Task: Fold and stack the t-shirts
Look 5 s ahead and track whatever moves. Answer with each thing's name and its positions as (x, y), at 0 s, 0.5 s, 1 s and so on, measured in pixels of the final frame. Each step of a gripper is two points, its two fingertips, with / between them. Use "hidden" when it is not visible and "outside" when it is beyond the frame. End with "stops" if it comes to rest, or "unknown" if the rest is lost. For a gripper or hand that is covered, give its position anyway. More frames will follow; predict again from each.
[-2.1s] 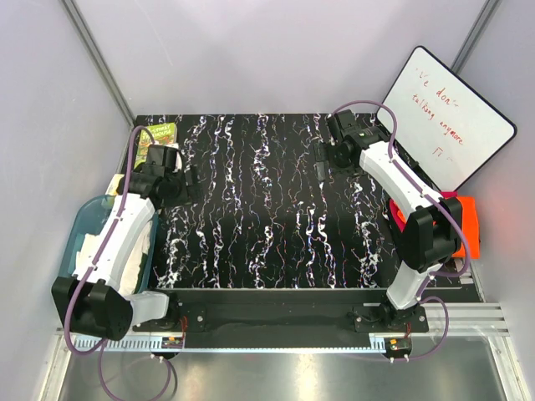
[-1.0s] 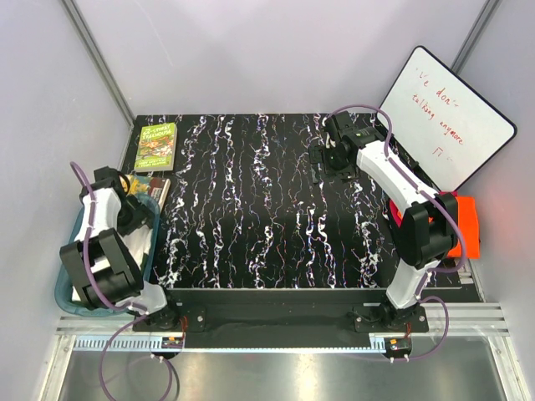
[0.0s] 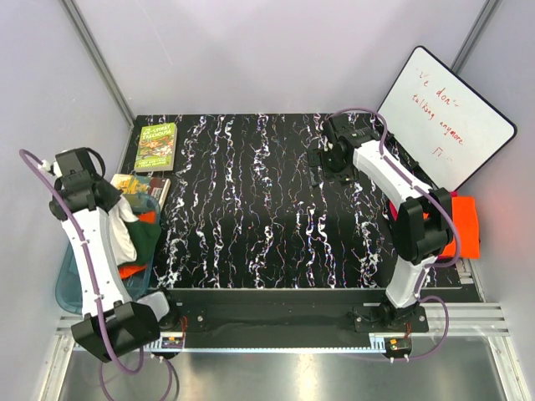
white and green Charlie Brown t-shirt: (121, 234) (146, 199) (254, 180) (282, 211) (268, 231) (268, 231) (268, 231) (268, 231) (271, 222) (269, 215) (260, 219)
robot's left gripper: (113, 202)/(113, 202) (126, 171)/(126, 171) (255, 146)/(255, 146) (248, 205)/(251, 203) (237, 199)/(264, 199) (279, 223)/(298, 242) (296, 226)/(311, 246) (302, 244)/(303, 244) (304, 191)/(304, 191) (212, 173)/(212, 173) (203, 188)/(203, 188)
robot's right gripper: (313, 186)/(340, 184) (314, 186)/(341, 184) (337, 172)/(364, 178) (359, 167)/(385, 176) (355, 176)/(380, 186) (351, 188)/(375, 200) (357, 182)/(380, 197) (359, 180)/(380, 196) (354, 185)/(375, 202) (299, 199)/(322, 205) (297, 208)/(313, 211)

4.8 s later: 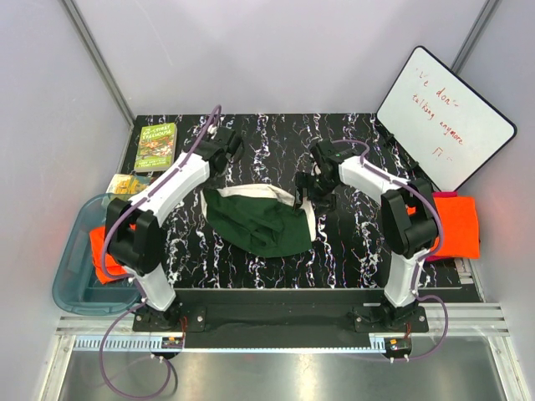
white and green Charlie Brown t-shirt: (261, 219) (259, 218) (261, 215) (263, 216) (264, 220) (264, 220) (264, 220) (263, 217) (261, 213) (253, 205) (233, 200)
robot's left gripper: (204, 187)/(204, 187) (197, 184)/(197, 184) (178, 180)/(178, 180) (178, 187)/(178, 187) (176, 184)/(205, 185) (232, 223)/(253, 223) (257, 236)/(257, 236) (234, 176)/(234, 176) (209, 168)/(209, 168) (205, 152)/(205, 152) (179, 133)/(179, 133)
robot's right gripper: (293, 210)/(315, 215) (306, 208)/(306, 208) (353, 169)/(353, 169) (361, 207)/(363, 207) (347, 184)/(369, 189) (338, 186)/(358, 190) (336, 186)/(356, 190) (322, 189)/(341, 192) (285, 199)/(301, 199) (283, 187)/(299, 186) (299, 181)/(317, 179)

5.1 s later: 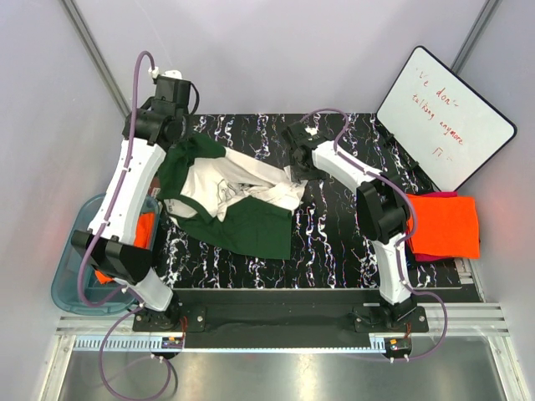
white and green Charlie Brown t-shirt: (230, 200) (232, 202) (233, 205) (235, 204) (251, 207) (256, 209) (257, 210) (257, 211) (257, 211) (260, 206) (257, 189)
robot's left gripper: (178, 133)/(178, 133) (181, 143)/(181, 143) (183, 146)/(183, 146) (177, 146)/(177, 146) (179, 149)/(179, 149) (181, 153)/(181, 153) (182, 157)/(182, 157) (184, 158)/(184, 158) (184, 158)/(184, 158) (182, 153)/(182, 153) (162, 130)/(162, 130)
robot's right gripper: (300, 181)/(317, 180) (281, 182)/(297, 183) (279, 194)/(279, 194) (305, 194)/(305, 194) (348, 215)/(350, 215) (316, 166)/(336, 168) (291, 174)/(310, 174) (289, 178)/(308, 176) (305, 182)/(305, 182) (319, 152)/(319, 152) (348, 122)/(348, 122)

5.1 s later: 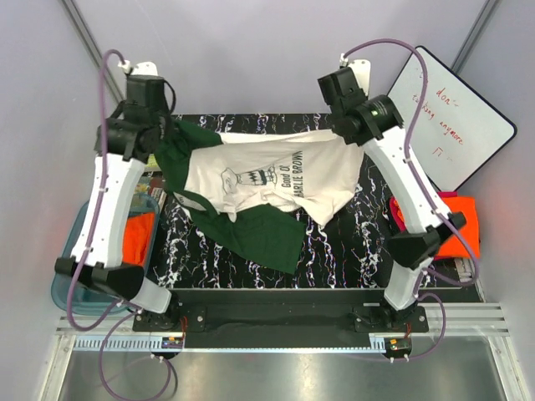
white and green Charlie Brown t-shirt: (257, 187) (257, 174) (257, 188) (264, 200) (271, 209) (276, 205) (276, 204) (276, 213) stops
robot's left gripper: (160, 125)/(160, 125) (131, 107)/(131, 107) (98, 109)/(98, 109) (166, 88)/(166, 88) (203, 142)/(203, 142) (202, 125)/(202, 125) (203, 142)/(203, 142) (200, 168)/(203, 167) (184, 186)/(211, 177) (213, 177)/(224, 175) (222, 182)/(222, 182)
robot's right gripper: (350, 122)/(350, 122) (390, 113)/(390, 113) (415, 113)/(415, 113) (370, 116)/(370, 116) (346, 146)/(346, 146) (345, 127)/(345, 127) (350, 138)/(350, 138) (355, 161)/(355, 161) (354, 188)/(354, 188) (342, 176)/(354, 179) (329, 173)/(329, 173)

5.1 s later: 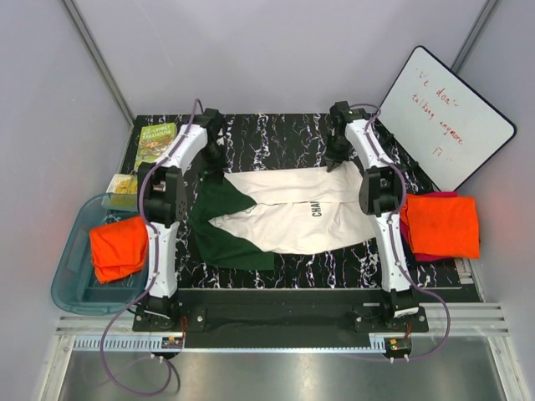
white and green Charlie Brown t-shirt: (278, 216) (279, 211) (283, 205) stops
robot's left gripper: (222, 183)/(222, 183) (217, 174)/(217, 174) (208, 155)/(223, 150) (199, 181)/(218, 176) (212, 200)/(218, 198) (218, 160)/(218, 160) (208, 159)/(227, 146) (223, 169)/(237, 162) (234, 146)/(234, 146) (218, 147)/(218, 147) (221, 159)/(221, 159)
robot's right gripper: (328, 171)/(328, 171) (329, 165)/(329, 165) (335, 155)/(335, 155) (338, 146)/(338, 146) (339, 160)/(339, 160) (337, 154)/(337, 154) (337, 167)/(337, 167) (335, 171)/(335, 171) (335, 172)/(335, 172) (334, 178)/(334, 178) (334, 180)/(334, 180)

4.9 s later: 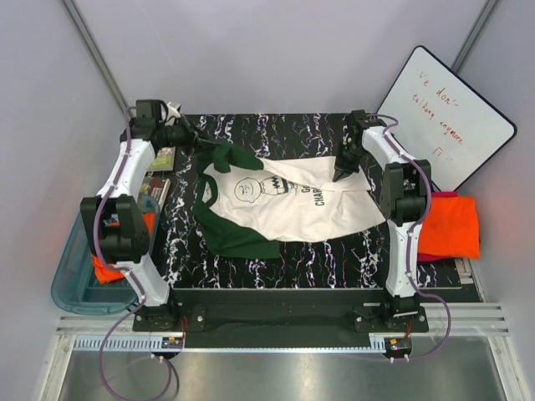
robot's left gripper: (220, 143)/(220, 143) (220, 161)/(220, 161) (226, 157)/(229, 134) (227, 139)/(240, 122) (230, 164)/(253, 157) (223, 152)/(246, 145) (229, 144)/(249, 136) (243, 145)/(243, 145) (227, 111)/(227, 111) (233, 141)/(233, 141) (221, 203)/(231, 187)
robot's right gripper: (334, 180)/(334, 180) (333, 183)/(334, 183) (333, 190)/(333, 190) (333, 190)/(333, 190) (334, 192)/(334, 193) stops

